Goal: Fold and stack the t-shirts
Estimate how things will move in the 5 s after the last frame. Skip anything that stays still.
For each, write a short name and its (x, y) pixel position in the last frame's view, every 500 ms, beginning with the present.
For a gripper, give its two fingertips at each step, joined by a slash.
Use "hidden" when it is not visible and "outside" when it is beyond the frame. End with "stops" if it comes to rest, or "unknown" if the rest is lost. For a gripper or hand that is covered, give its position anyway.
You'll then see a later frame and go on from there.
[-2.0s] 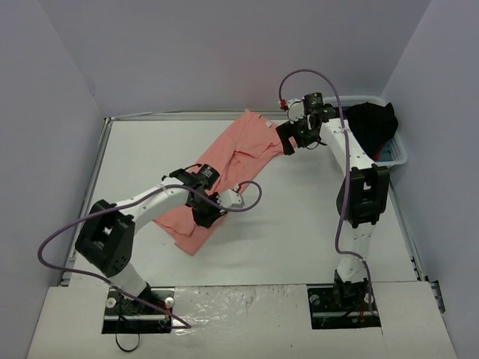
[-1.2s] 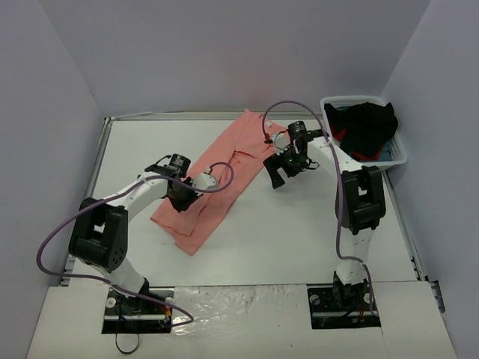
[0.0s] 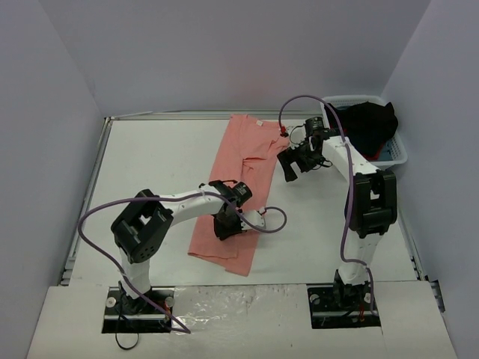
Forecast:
salmon pink t-shirt: (240, 192) (246, 195) (252, 196) (253, 197) (253, 197) (253, 195) (252, 187) (251, 174) stops
robot's left gripper: (223, 239)/(223, 240) (250, 247)/(250, 248) (242, 236)/(241, 237) (178, 197)/(179, 198) (170, 210)/(171, 211) (172, 208)/(173, 209) (171, 206)/(172, 207) (169, 206)/(170, 207) (164, 197)/(167, 201) (181, 197)/(185, 205) (213, 215)/(215, 226)
robot's right gripper: (286, 181)/(304, 168) (287, 180)/(305, 168) (284, 175)/(303, 163) (270, 166)/(271, 166) (252, 181)/(253, 181) (254, 184)/(255, 183) (251, 169)/(252, 169) (251, 155)/(252, 154) (255, 146)/(257, 145) (274, 180)/(286, 166) (304, 196)/(318, 185)

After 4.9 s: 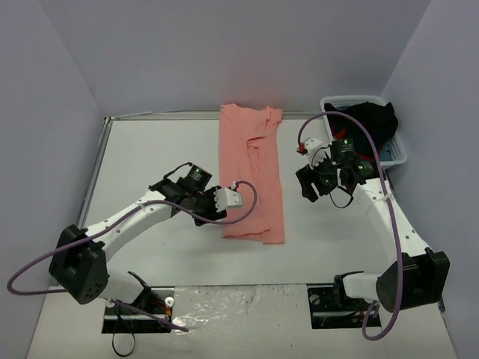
robot's left gripper: (210, 209)/(212, 220) (219, 224)/(220, 234) (225, 231)/(225, 242) (231, 233)/(231, 236) (227, 236)/(227, 238) (226, 234)/(226, 235) (222, 235)/(222, 236) (224, 233)/(224, 234) (223, 232)/(223, 233) (218, 222)/(219, 223) (213, 220)/(213, 221)
robot's right gripper: (303, 194)/(316, 183) (304, 198)/(316, 189) (303, 200)/(315, 192) (304, 199)/(315, 191) (309, 196)/(318, 188) (294, 214)/(299, 203) (282, 238)/(283, 226) (276, 252)/(275, 240) (272, 245)/(272, 243) (272, 236)/(272, 234) (275, 230)/(275, 228)

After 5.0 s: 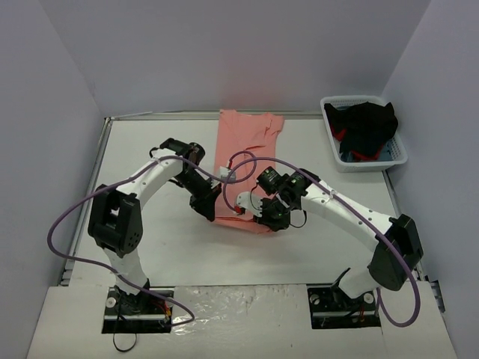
robot's left gripper: (213, 219)/(213, 220) (216, 225)/(216, 227) (216, 219)/(216, 221) (219, 195)/(219, 196) (224, 177)/(224, 178) (226, 170)/(226, 171) (223, 166)/(226, 172) (218, 174)/(221, 181) (214, 204)/(217, 211) (217, 210)/(220, 215) (214, 211)/(217, 216)
robot's right gripper: (274, 230)/(274, 227) (278, 235)/(278, 232) (280, 224)/(280, 222) (277, 198)/(277, 196) (278, 178)/(279, 176) (277, 172)/(278, 170) (274, 174)/(276, 161) (279, 177)/(283, 163) (276, 210)/(280, 198) (272, 216)/(275, 205) (271, 218)/(275, 207)

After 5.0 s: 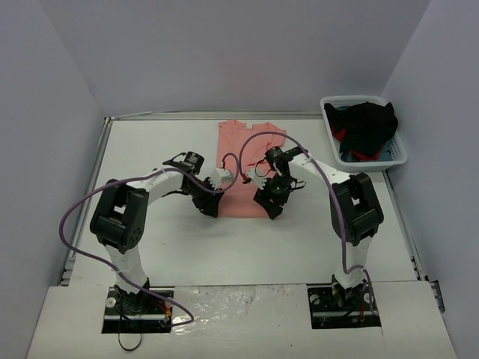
salmon pink t-shirt: (249, 170) (249, 170) (249, 170) (251, 170) (256, 171) (253, 182) stops
robot's left gripper: (214, 211)/(217, 216) (216, 214)/(219, 218) (217, 215)/(218, 216) (219, 215)/(219, 216) (219, 206)/(220, 206) (215, 207)/(215, 208) (212, 203)/(213, 204) (214, 179)/(215, 180) (220, 164)/(220, 165) (218, 159)/(223, 166) (212, 157)/(218, 165)
robot's right gripper: (271, 218)/(275, 207) (273, 217)/(277, 206) (274, 220)/(278, 210) (275, 215)/(276, 213) (279, 215)/(280, 214) (284, 218)/(284, 216) (284, 208)/(285, 206) (283, 187)/(284, 185) (284, 175)/(285, 174) (283, 166)/(289, 156) (286, 163)/(293, 154)

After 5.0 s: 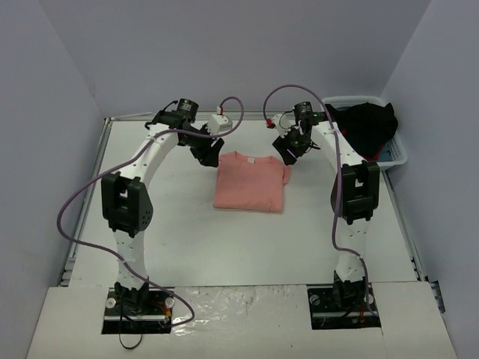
robot's left gripper: (212, 158)/(218, 165) (218, 198)/(218, 199) (222, 197)/(223, 198) (222, 202)/(223, 203) (222, 202)/(223, 203) (222, 203)/(223, 203) (222, 197)/(224, 199) (202, 169)/(209, 176) (159, 166)/(169, 166) (160, 172)/(170, 171) (160, 174)/(172, 172)
robot's right gripper: (286, 163)/(293, 154) (286, 197)/(292, 189) (283, 206)/(288, 199) (279, 216)/(283, 210) (278, 214)/(279, 212) (286, 210)/(287, 209) (289, 206)/(292, 201) (274, 189)/(279, 179) (239, 203)/(241, 194) (226, 212)/(227, 203) (222, 210)/(222, 208)

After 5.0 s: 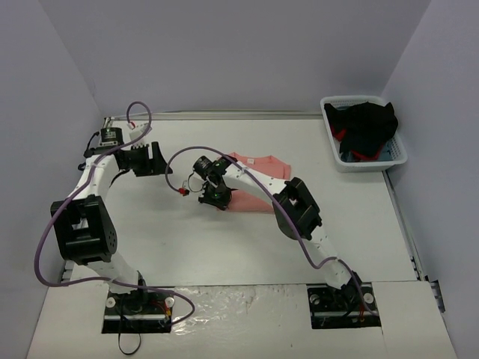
salmon pink t-shirt: (253, 183) (252, 183) (252, 182) (252, 182) (253, 182) (253, 182) (252, 183) (229, 179) (190, 166) (165, 156) (149, 150)
robot's left gripper: (160, 173)/(172, 171) (171, 181)/(182, 173) (199, 184)/(210, 173) (213, 194)/(224, 182) (226, 195)/(231, 190) (226, 193)/(231, 188) (226, 193)/(227, 193) (209, 187)/(210, 186) (153, 169)/(155, 169) (137, 163)/(138, 163) (123, 156)/(124, 156)
robot's right gripper: (222, 210)/(222, 208) (224, 206)/(224, 205) (225, 199)/(225, 197) (225, 200)/(226, 198) (227, 201)/(228, 200) (228, 203)/(228, 202) (236, 220)/(238, 195) (291, 215)/(299, 188) (288, 218)/(297, 195) (290, 215)/(301, 194) (290, 218)/(301, 199)

